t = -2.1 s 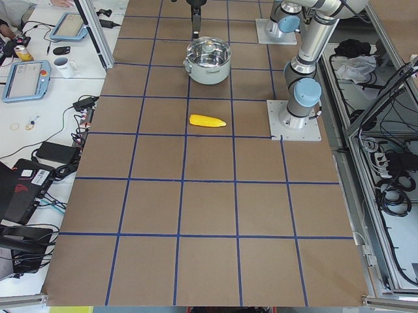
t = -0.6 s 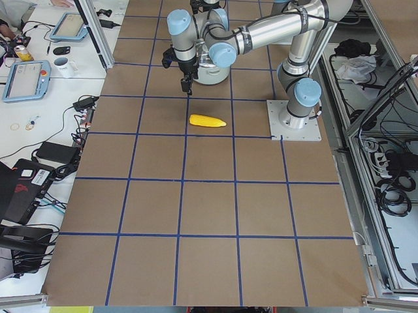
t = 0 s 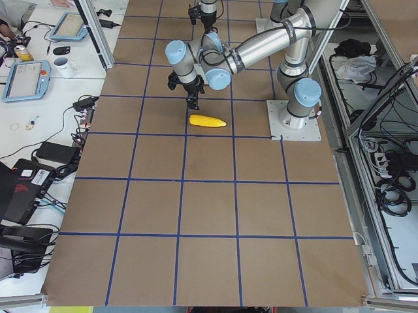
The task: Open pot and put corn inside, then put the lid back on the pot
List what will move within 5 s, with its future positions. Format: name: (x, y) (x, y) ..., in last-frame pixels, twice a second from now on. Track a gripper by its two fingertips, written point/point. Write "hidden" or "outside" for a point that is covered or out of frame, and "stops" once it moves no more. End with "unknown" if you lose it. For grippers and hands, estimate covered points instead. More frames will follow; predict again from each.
yellow corn cob: (207, 121) (207, 121) (207, 121) (207, 120) (206, 108) (206, 95) (206, 82) (211, 63) (215, 45) (213, 47) (211, 50)
robot's left gripper: (199, 114)/(204, 99) (200, 123)/(205, 108) (200, 128)/(204, 114) (202, 125)/(204, 118) (206, 119)/(207, 112) (202, 105)/(202, 100) (200, 86)/(200, 81) (206, 59)/(205, 54) (211, 49)/(211, 44) (208, 48)/(208, 43) (205, 52)/(204, 48)
robot's right gripper: (210, 48)/(207, 37) (206, 50)/(204, 39) (207, 50)/(205, 40) (208, 51)/(206, 41) (209, 51)/(207, 46) (208, 50)/(206, 44) (197, 26)/(197, 22) outside outside stops

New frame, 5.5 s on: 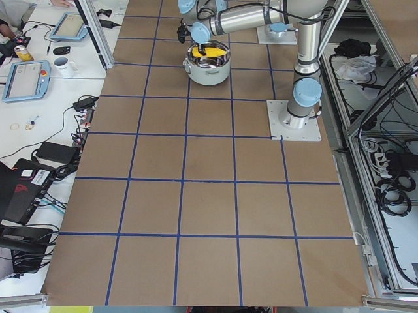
glass pot lid: hidden hidden hidden hidden hidden (207, 35) (206, 42) (206, 49) stops
robot's left gripper: (205, 56)/(204, 51) (205, 57)/(204, 50) (204, 57)/(204, 44) (197, 60)/(196, 48) (184, 54)/(185, 42) (187, 46)/(188, 34) (193, 56)/(194, 44) (198, 57)/(199, 45) stops
robot's right gripper: outside outside outside outside (198, 8)/(197, 3) (205, 30)/(203, 25) (205, 41)/(203, 36) (204, 46)/(203, 41) (205, 48)/(205, 43) stops

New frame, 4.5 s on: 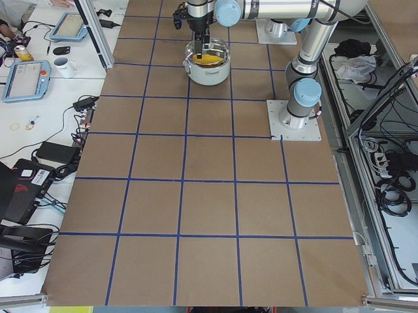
robot's right gripper: (205, 48)/(205, 43) (206, 49)/(205, 44) (206, 49)/(206, 44) (207, 49)/(207, 44) (207, 49)/(207, 44) (207, 50)/(206, 42) (202, 41)/(200, 31) (197, 3)/outside outside stops

